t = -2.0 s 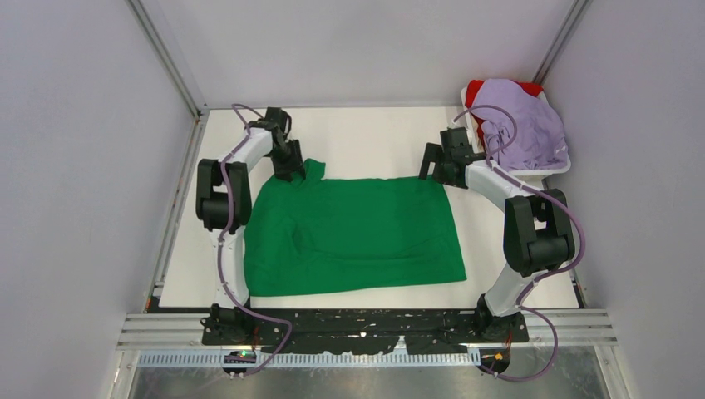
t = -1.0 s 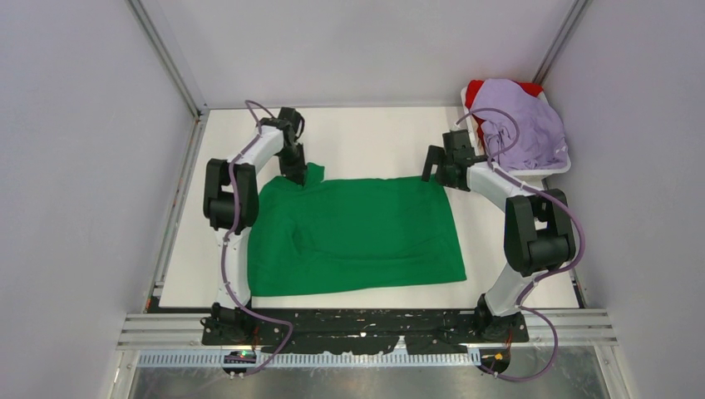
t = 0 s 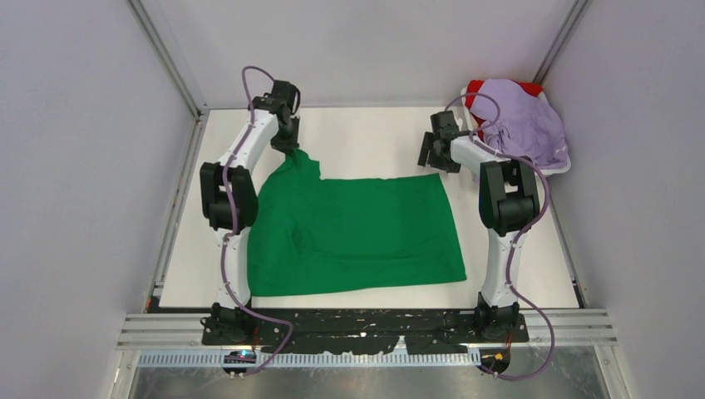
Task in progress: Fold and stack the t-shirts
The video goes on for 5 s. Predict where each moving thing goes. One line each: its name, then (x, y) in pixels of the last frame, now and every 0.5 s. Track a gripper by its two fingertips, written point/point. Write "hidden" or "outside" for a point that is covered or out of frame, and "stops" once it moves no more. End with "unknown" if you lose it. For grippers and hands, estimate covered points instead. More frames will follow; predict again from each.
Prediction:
green t-shirt: (350, 231) (350, 234) (350, 234) (351, 237) (354, 245) stops
robot's left gripper: (289, 154)/(290, 154) (288, 174)/(289, 175) (283, 187)/(284, 187) (274, 198)/(275, 199) (270, 225)/(271, 225) (274, 252)/(275, 252) (276, 280)/(298, 285) (293, 249)/(325, 249) (314, 254)/(343, 256) (310, 263)/(339, 274) (299, 254)/(330, 254)
robot's right gripper: (424, 166)/(447, 171) (434, 177)/(439, 178) (436, 178)/(437, 179) (443, 185)/(444, 185) (446, 190)/(447, 190) (449, 193)/(450, 194) (451, 209)/(461, 210) (447, 210)/(480, 214) (446, 210)/(479, 215) (443, 209)/(475, 214) (429, 208)/(459, 211)

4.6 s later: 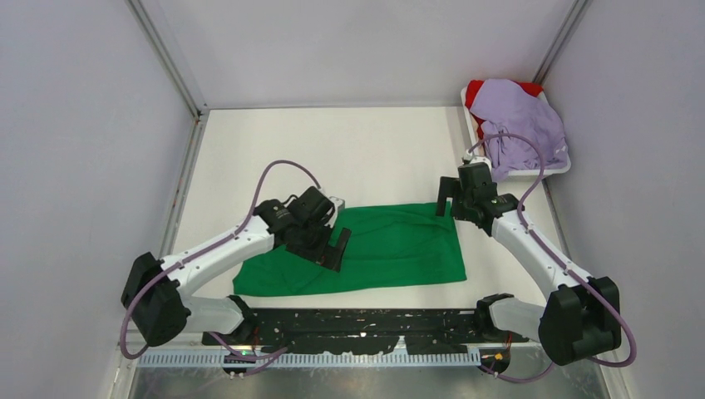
green t-shirt: (352, 250) (352, 250) (368, 233) (370, 216) (365, 216) stops
robot's left gripper: (310, 257)/(339, 269) (294, 257)/(320, 245) (322, 189)/(342, 170) (366, 137)/(378, 117) (374, 131)/(384, 111) (390, 133)/(401, 114) (374, 118)/(393, 110) (353, 184)/(376, 175) (344, 189)/(366, 176) stops
robot's right gripper: (441, 209)/(473, 213) (416, 209)/(444, 210) (396, 216)/(423, 215) (361, 270)/(380, 259) (330, 274)/(344, 261) (332, 259)/(349, 244) (368, 246)/(391, 234) (363, 273)/(373, 268) (364, 281)/(365, 280) (370, 280)/(382, 273) (386, 278)/(393, 274)

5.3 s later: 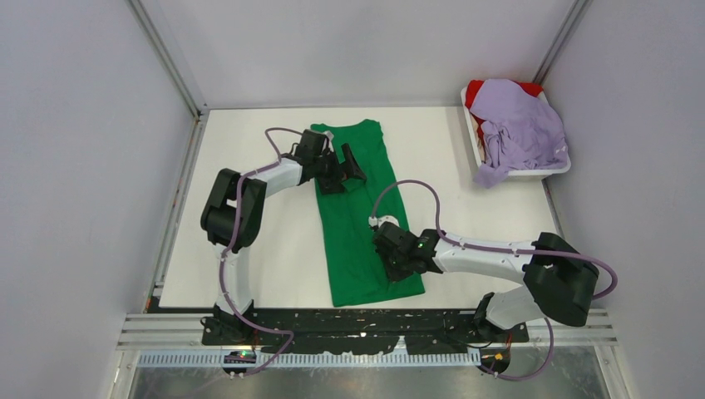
green t-shirt: (365, 216) (361, 217) (360, 217) (360, 217) (360, 217) (361, 220) (360, 223) (360, 211) (359, 194) (359, 187) (358, 184)
robot's left gripper: (344, 190)/(366, 178) (344, 190)/(366, 178) (342, 188)/(366, 179) (317, 265)/(344, 263) (316, 297)/(338, 296) (327, 298)/(338, 298) (330, 306)/(332, 306) (338, 290)/(338, 290) (346, 225)/(346, 224) (335, 195)/(336, 194) (329, 188)/(330, 187)
robot's right gripper: (390, 276)/(391, 276) (376, 289)/(377, 288) (356, 286)/(379, 268) (403, 277)/(428, 270) (404, 292)/(412, 289) (406, 302)/(408, 302) (404, 301)/(406, 301) (399, 279)/(400, 279) (397, 223)/(398, 223) (391, 190)/(392, 191) (388, 179)/(391, 179)

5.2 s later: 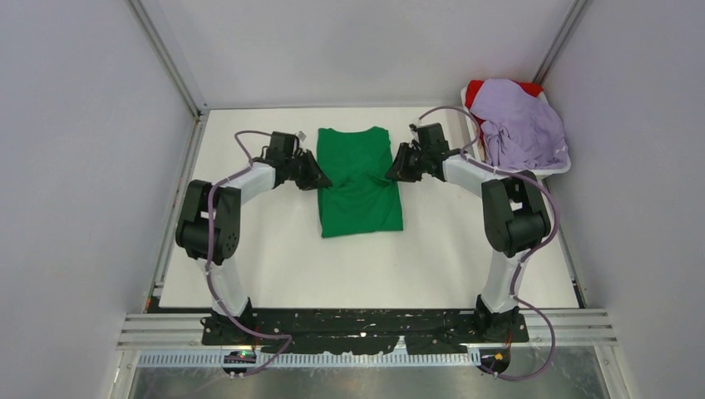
green t-shirt: (358, 183) (358, 183) (358, 183) (358, 186) (358, 204) (358, 206) (358, 190) (357, 181) (358, 181) (358, 181) (359, 193)
robot's left gripper: (329, 184)/(331, 183) (310, 191)/(332, 179) (319, 238)/(336, 232) (333, 231)/(334, 231) (321, 252)/(322, 252) (325, 244)/(326, 244) (331, 175)/(332, 175) (333, 154)/(334, 153) (325, 151)/(345, 137) (347, 146)/(367, 134) (342, 164)/(363, 151)
robot's right gripper: (386, 176)/(392, 178) (390, 184)/(414, 188) (399, 229)/(413, 230) (396, 230)/(397, 230) (402, 251)/(403, 250) (396, 244)/(396, 244) (396, 179)/(397, 179) (397, 157)/(398, 157) (390, 142)/(411, 149) (371, 155)/(388, 163) (367, 166)/(384, 173)

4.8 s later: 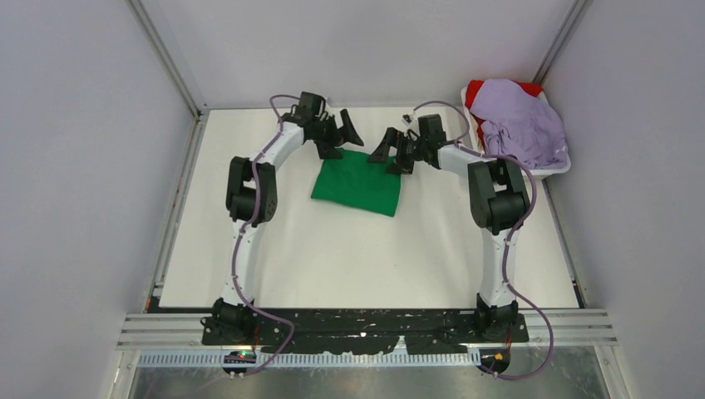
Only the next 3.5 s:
green t-shirt: (358, 181) (362, 222) (362, 226) (345, 203) (327, 179) (297, 162) (271, 151) (245, 140)
robot's left gripper: (343, 156)/(364, 144) (333, 198)/(357, 187) (320, 208)/(345, 199) (326, 222)/(335, 219) (312, 166)/(313, 166) (256, 137)/(257, 137) (216, 118)/(218, 118) (208, 111)/(237, 101)
robot's right gripper: (368, 162)/(385, 170) (365, 193)/(384, 197) (375, 188)/(396, 190) (393, 197)/(415, 202) (408, 191)/(430, 196) (423, 187)/(449, 192) (428, 190)/(455, 196) (433, 188)/(461, 195)

